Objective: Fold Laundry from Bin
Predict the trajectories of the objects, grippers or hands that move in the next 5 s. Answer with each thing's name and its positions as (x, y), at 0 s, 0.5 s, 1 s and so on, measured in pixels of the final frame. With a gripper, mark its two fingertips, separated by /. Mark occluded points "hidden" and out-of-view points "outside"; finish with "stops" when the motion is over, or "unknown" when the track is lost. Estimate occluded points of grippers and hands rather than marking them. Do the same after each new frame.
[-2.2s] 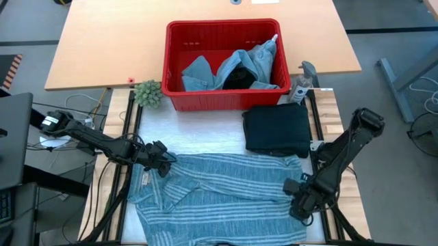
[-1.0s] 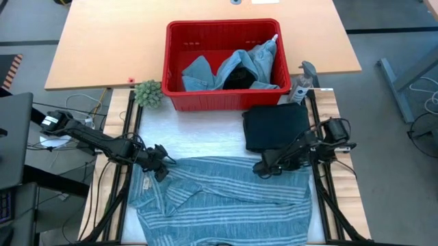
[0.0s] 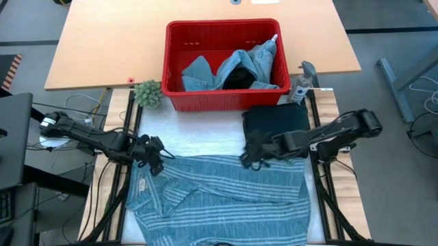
robot's left gripper: (161, 155)/(164, 162) (154, 174)/(152, 182) (147, 174)/(145, 183) (148, 171)/(147, 180) (150, 169)/(149, 178) (152, 166)/(152, 175) (157, 162)/(158, 171) (151, 171)/(152, 177) (151, 176)/(152, 182) (157, 184)/(158, 189) (168, 179)/(169, 184)
robot's right gripper: (243, 150)/(245, 148) (202, 177)/(202, 171) (177, 185)/(175, 175) (173, 188)/(172, 178) (176, 188)/(175, 180) (176, 183)/(176, 183) (180, 184)/(180, 184) (183, 174)/(183, 174) (192, 174)/(192, 174) (198, 181)/(201, 173) (209, 180)/(212, 168)

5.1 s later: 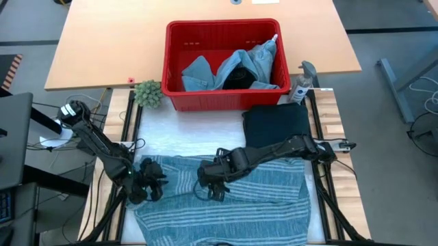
robot's left gripper: (167, 178)/(169, 182) (157, 168)/(159, 173) (162, 166)/(163, 175) (163, 169)/(163, 178) (164, 174)/(164, 175) (161, 165)/(161, 165) (159, 162)/(159, 162) (157, 161)/(157, 162) (154, 163)/(155, 164) (156, 169)/(156, 171) (171, 167)/(172, 174)
robot's right gripper: (211, 181)/(214, 169) (219, 188)/(222, 175) (221, 192)/(224, 180) (222, 194)/(225, 181) (222, 194)/(225, 181) (222, 194)/(225, 181) (215, 183)/(218, 171) (187, 184)/(190, 175) (191, 183)/(192, 178) stops

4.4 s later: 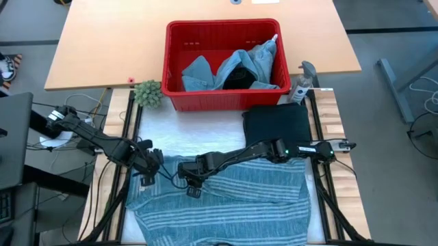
robot's left gripper: (157, 166)/(158, 167) (167, 163)/(169, 170) (169, 171)/(171, 177) (165, 172)/(167, 177) (164, 171)/(166, 176) (162, 167)/(164, 172) (162, 160)/(165, 165) (164, 156)/(165, 162) (149, 202)/(144, 209) (141, 234)/(132, 242) (157, 236)/outside
robot's right gripper: (192, 184)/(193, 180) (192, 183)/(193, 179) (188, 172)/(189, 168) (194, 171)/(195, 166) (215, 163)/(216, 158) (239, 178)/(239, 174) (233, 161)/(234, 157) (247, 181)/(248, 176) (275, 243)/(276, 232) outside/(280, 234) (281, 239)/(282, 225)

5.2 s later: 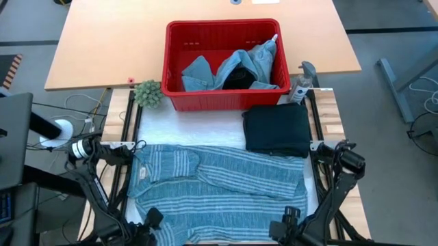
robot's left gripper: (161, 231)/(154, 241) (163, 232)/(156, 243) (166, 230)/(160, 242) (166, 231)/(163, 238) (162, 232)/(162, 232) (165, 216)/(165, 216) (161, 191)/(161, 191) (156, 208)/(155, 212) (157, 198)/(154, 211) (162, 197)/(157, 209) (164, 201)/(162, 206)
robot's right gripper: (281, 239)/(283, 225) outside/(287, 235) outside/(290, 235) (286, 239)/(286, 238) (285, 237)/(285, 237) (292, 227)/(292, 227) (283, 203)/(283, 203) (276, 195)/(276, 195) stops

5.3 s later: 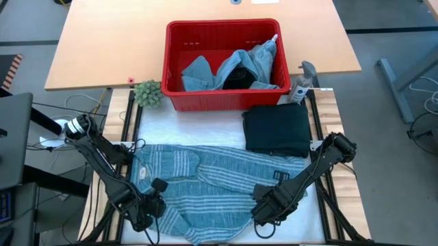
blue striped shirt: (216, 190) (216, 186) (216, 181) (217, 178) (218, 176) stops
robot's left gripper: (164, 206)/(164, 207) (163, 195)/(163, 195) (162, 177)/(162, 177) (162, 171)/(162, 171) (159, 163)/(159, 163) (159, 156)/(159, 156) (160, 162)/(160, 162) (156, 168)/(156, 171) (155, 166)/(157, 173) (145, 177)/(149, 180) (148, 188)/(149, 189)
robot's right gripper: (276, 196)/(276, 196) (276, 193)/(276, 193) (269, 183)/(269, 183) (268, 172)/(268, 172) (285, 177)/(285, 177) (286, 169)/(286, 169) (286, 169)/(286, 168) (287, 169)/(289, 168) (284, 170)/(291, 166) stops

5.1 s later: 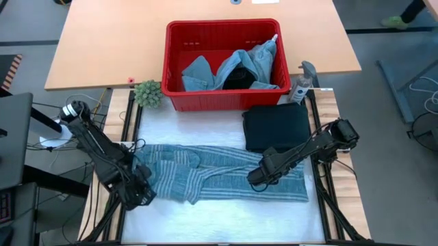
blue striped shirt: (218, 174) (214, 178) (215, 178) (224, 180) stops
robot's left gripper: (147, 191)/(147, 192) (132, 195)/(132, 195) (144, 192)/(144, 192) (139, 194)/(140, 196) (160, 193)/(161, 195) (170, 181)/(172, 183) (167, 182)/(168, 185) stops
robot's right gripper: (283, 168)/(290, 163) (284, 181)/(290, 173) (278, 188)/(282, 183) (292, 197)/(293, 196) (291, 195)/(292, 194) (254, 192)/(254, 190) (220, 185)/(220, 175) (215, 194)/(211, 184) (212, 187)/(209, 178) (212, 188)/(209, 180) (212, 183)/(211, 181)

